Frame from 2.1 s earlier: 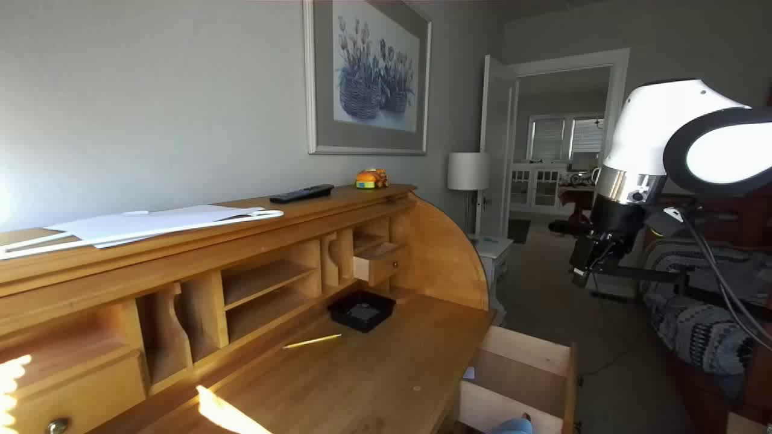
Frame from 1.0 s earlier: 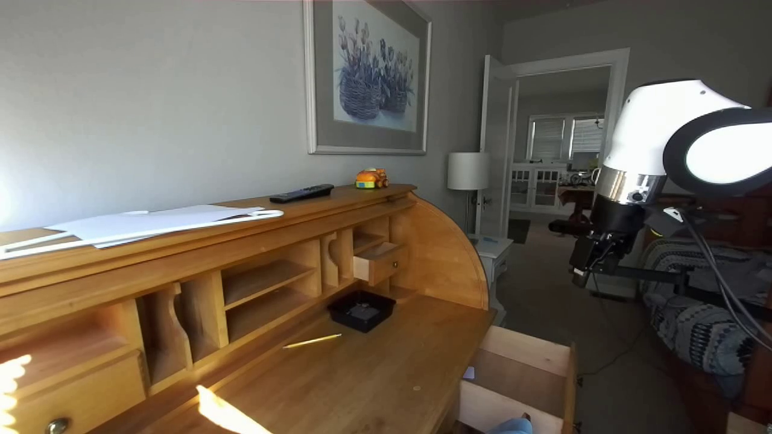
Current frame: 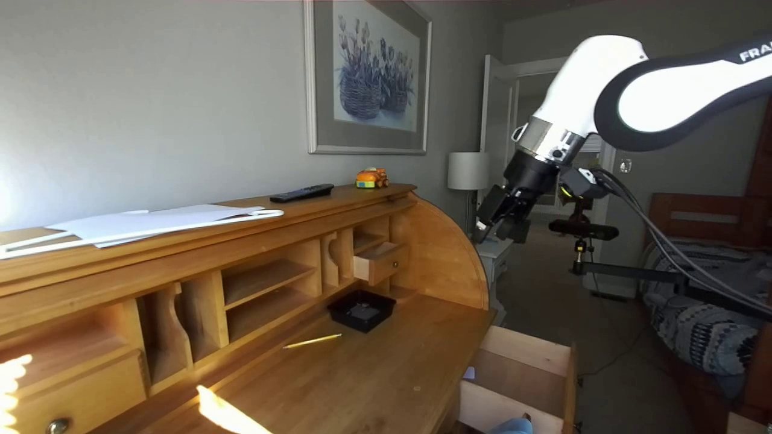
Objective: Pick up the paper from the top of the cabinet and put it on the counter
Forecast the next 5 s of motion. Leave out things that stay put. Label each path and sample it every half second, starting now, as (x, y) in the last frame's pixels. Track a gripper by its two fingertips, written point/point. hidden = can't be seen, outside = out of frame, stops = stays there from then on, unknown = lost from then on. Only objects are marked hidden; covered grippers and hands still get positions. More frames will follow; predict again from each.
gripper: (499, 238)/(477, 241) (417, 205)/(398, 198) (387, 198)/(368, 190) (383, 200)/(363, 192) (350, 199)/(326, 191) (317, 185)/(290, 175) (303, 193)/(275, 181) (290, 200)/(260, 187) (282, 200)/(251, 186) (281, 200)/(250, 186) (280, 206)/(249, 191)

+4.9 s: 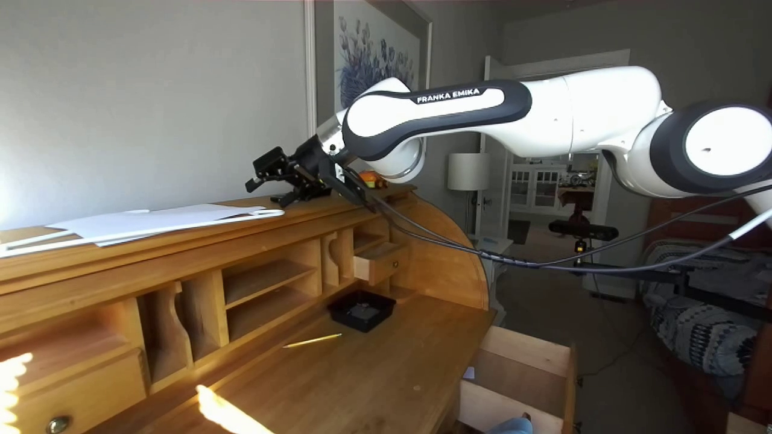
white sheet of paper: (154, 223) (154, 223) (154, 223) (154, 223) (154, 223) (151, 222) (145, 220) (139, 219) (146, 212) (161, 191) (175, 177)
white clothes hanger: (135, 228) (135, 228) (135, 228) (135, 228) (135, 228) (135, 228) (134, 228) (133, 228) (138, 229) (147, 235) (159, 314)
gripper: (280, 205)/(250, 190) (278, 208)/(247, 193) (273, 204)/(242, 188) (273, 206)/(241, 189) (268, 206)/(237, 191) (259, 207)/(238, 197) (249, 208)/(245, 206) (246, 196)/(246, 195) (247, 173)/(246, 173) (249, 138)/(248, 138) (275, 126)/(275, 125)

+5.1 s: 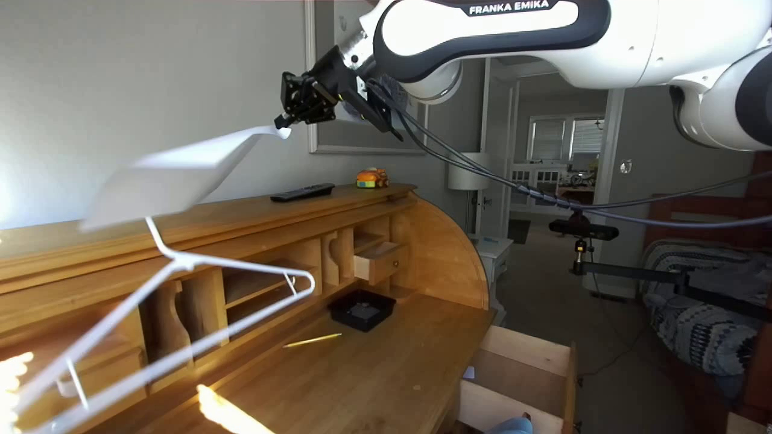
white sheet of paper: (177, 175) (253, 216) (312, 240) (371, 262) (423, 281) (442, 276) (471, 281) (505, 295) (528, 308) (523, 312) (508, 309)
white clothes hanger: (160, 325) (285, 422) (293, 428) stops
gripper: (278, 127)/(278, 126) (296, 140)/(296, 140) (321, 156)/(321, 156) (375, 180)/(375, 180) (425, 209)/(425, 209) (429, 213)/(429, 213) (454, 212)/(454, 213) (499, 221)/(499, 221) (513, 244)/(513, 245) (516, 253)/(515, 253) (507, 249)/(506, 249)

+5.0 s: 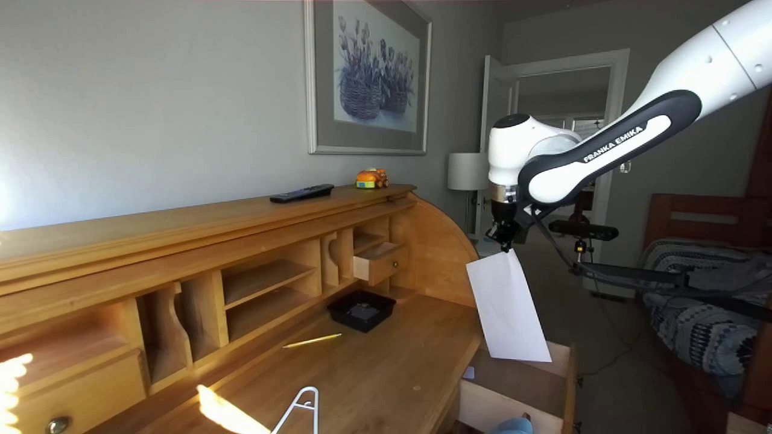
white sheet of paper: (508, 309) (518, 322) (544, 348) (540, 338) (521, 326) (520, 335) (537, 365) (548, 385) (544, 387) (540, 389) (536, 390)
gripper: (507, 249)/(506, 249) (521, 264)/(520, 264) (551, 290)/(551, 290) (538, 283)/(538, 284) (521, 270)/(521, 270) (551, 302)/(551, 302) (585, 346)/(584, 346) (574, 348)/(573, 348) (547, 341)/(546, 341) (551, 353)/(550, 354) (550, 362)/(550, 363)

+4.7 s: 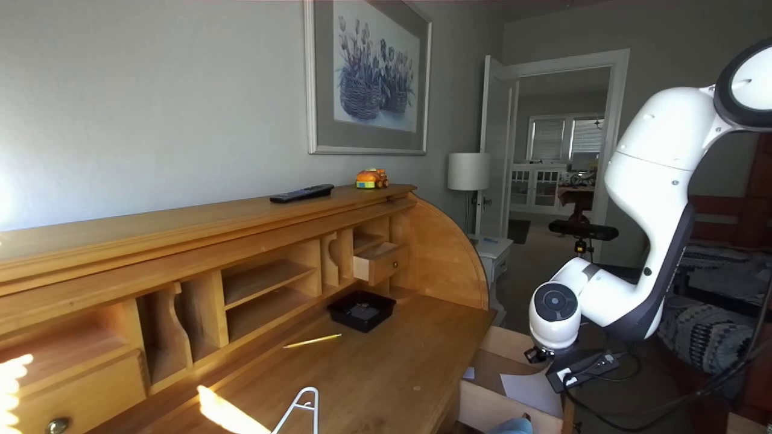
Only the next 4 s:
white sheet of paper: (538, 389) (535, 391) (531, 391) (527, 389) (524, 388) (523, 388) (520, 387) stops
gripper: (549, 357)/(549, 357) (552, 368)/(552, 368) (556, 379)/(556, 379) (560, 386)/(560, 387) (554, 386)/(550, 388) (542, 372)/(524, 386) (565, 363)/(544, 387) (588, 368)/(572, 395) (579, 338)/(569, 365)

